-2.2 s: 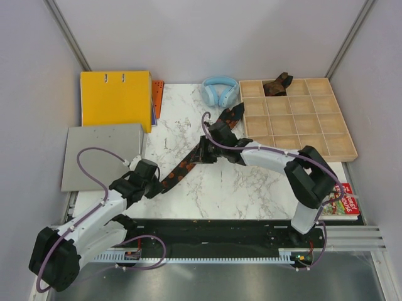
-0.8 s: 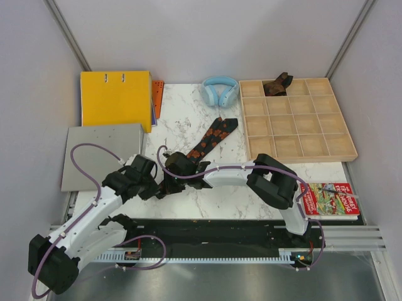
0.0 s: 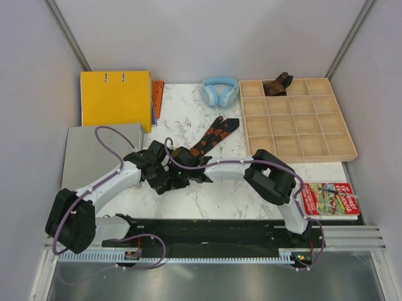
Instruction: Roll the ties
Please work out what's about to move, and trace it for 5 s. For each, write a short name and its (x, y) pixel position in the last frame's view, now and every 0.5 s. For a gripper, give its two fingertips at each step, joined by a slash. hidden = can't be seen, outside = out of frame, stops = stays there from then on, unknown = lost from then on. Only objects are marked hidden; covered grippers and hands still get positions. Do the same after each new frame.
robot's left gripper: (165, 185)/(165, 185) (164, 178)/(174, 172) (159, 163)/(168, 156) (158, 167)/(164, 164) (162, 170)/(167, 167) (164, 171)/(170, 168) (156, 173)/(171, 165) (144, 164)/(159, 154) (141, 183)/(153, 173) (145, 182)/(156, 172) (150, 184)/(161, 175)
robot's right gripper: (167, 189)/(167, 189) (175, 189)/(175, 189) (175, 192)/(175, 192) (171, 187)/(171, 187) (171, 180)/(171, 180) (170, 180)/(170, 180) (175, 179)/(175, 179) (178, 177)/(178, 177) (164, 168)/(164, 168) (168, 168)/(168, 168) (171, 168)/(171, 168)

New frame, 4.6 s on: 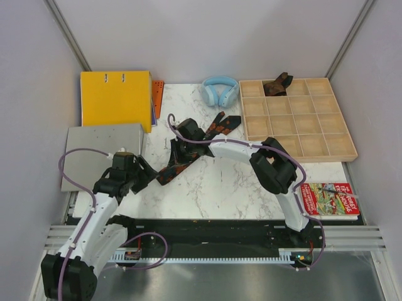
dark tie with orange flowers: (202, 147) (202, 147) (203, 146) (203, 146) (202, 147) (199, 151) (197, 155) (194, 160) (194, 160) (196, 157) (197, 154)
robot's left gripper: (147, 183)/(158, 174) (150, 184)/(161, 175) (154, 182)/(164, 175) (160, 181)/(169, 174) (165, 176)/(165, 176) (161, 178)/(162, 178) (157, 184)/(158, 184) (154, 185)/(155, 185) (160, 184)/(161, 184) (166, 179)/(166, 179) (167, 171)/(179, 167)
robot's right gripper: (169, 167)/(169, 167) (172, 168)/(172, 168) (173, 168)/(173, 168) (174, 168)/(174, 168) (173, 168)/(173, 168) (170, 165)/(170, 165) (164, 184)/(164, 184) (159, 187)/(159, 187) (164, 189)/(164, 189) (169, 185)/(169, 185) (181, 186)/(181, 186)

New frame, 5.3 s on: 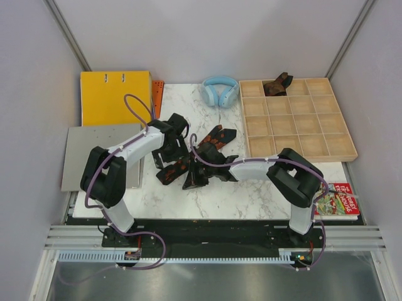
robot's left gripper: (164, 169)/(183, 162) (153, 161)/(164, 156) (159, 171)/(166, 168) (157, 171)/(167, 167) (145, 167)/(161, 160) (146, 186)/(159, 177) (149, 183)/(161, 174) (152, 181)/(164, 173) (159, 183)/(171, 175) (160, 179)/(171, 171) (164, 177)/(172, 171)
robot's right gripper: (184, 188)/(184, 188) (177, 185)/(177, 185) (174, 183)/(174, 183) (174, 181)/(174, 181) (187, 183)/(187, 183) (169, 163)/(169, 163) (169, 170)/(169, 170) (170, 171)/(170, 171) (175, 171)/(175, 171) stops

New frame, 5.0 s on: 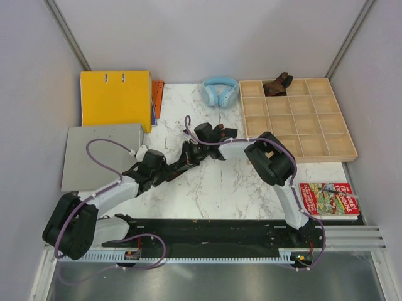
dark tie with orange flowers: (200, 152) (196, 159) (192, 166) (189, 172) (188, 174) (192, 179) (198, 185) stops
robot's left gripper: (164, 177)/(172, 171) (170, 172)/(171, 172) (163, 182)/(164, 181) (154, 188)/(156, 188) (161, 186)/(162, 186) (164, 179)/(165, 178) (163, 181)/(164, 181) (165, 180)/(166, 181) (163, 186)/(164, 186) (169, 187)/(171, 188) (170, 188)/(181, 191)
robot's right gripper: (176, 170)/(176, 170) (176, 171)/(176, 171) (170, 181)/(170, 181) (161, 189)/(161, 189) (163, 192)/(163, 192) (168, 191)/(168, 191) (178, 192)/(178, 192) (197, 189)/(197, 189) (200, 192)/(200, 192) (201, 191)/(201, 191) (203, 189)/(203, 189)

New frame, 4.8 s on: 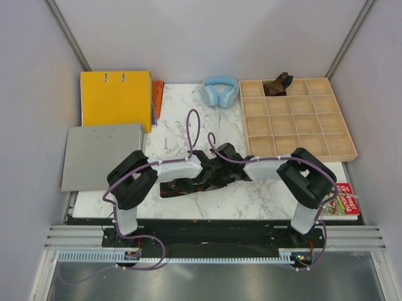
dark tie with orange flowers: (199, 184) (198, 180) (195, 168) (193, 162) (193, 164) (192, 165) (192, 166) (194, 164) (195, 164) stops
robot's left gripper: (170, 187)/(177, 190) (173, 185)/(188, 190) (171, 178)/(190, 180) (150, 192)/(168, 187) (150, 193)/(164, 184) (150, 193)/(164, 184) (153, 192)/(167, 182) (158, 187)/(171, 178) (162, 186)/(174, 177) (169, 182)/(177, 175) (174, 176)/(175, 174)
robot's right gripper: (203, 189)/(203, 189) (204, 189)/(204, 189) (200, 178)/(200, 178) (202, 167)/(202, 167) (186, 161)/(186, 161) (171, 175)/(171, 175) (173, 173)/(173, 173) (178, 173)/(178, 173) stops

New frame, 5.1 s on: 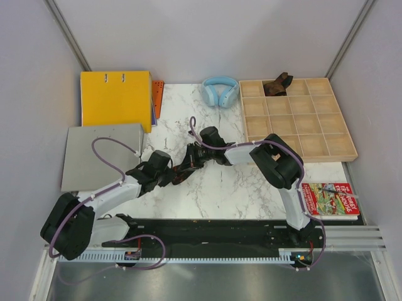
dark tie with orange flowers: (195, 161) (190, 171) (188, 178) (187, 182) (187, 179) (188, 179) (189, 179) (189, 179) (191, 179) stops
robot's left gripper: (173, 177)/(175, 175) (164, 186)/(166, 184) (162, 185)/(165, 184) (167, 185)/(170, 184) (169, 184)/(172, 184) (169, 181)/(183, 180) (161, 173)/(180, 168) (145, 184)/(163, 175) (147, 186)/(164, 178) (156, 192)/(172, 184) (167, 191)/(179, 185)
robot's right gripper: (179, 171)/(179, 171) (172, 183)/(172, 183) (169, 192)/(169, 192) (172, 198)/(172, 198) (185, 201)/(185, 201) (204, 201)/(204, 201) (197, 188)/(197, 188) (172, 180)/(172, 180) (180, 181)/(180, 181) (185, 180)/(185, 180) (186, 180)/(186, 180)

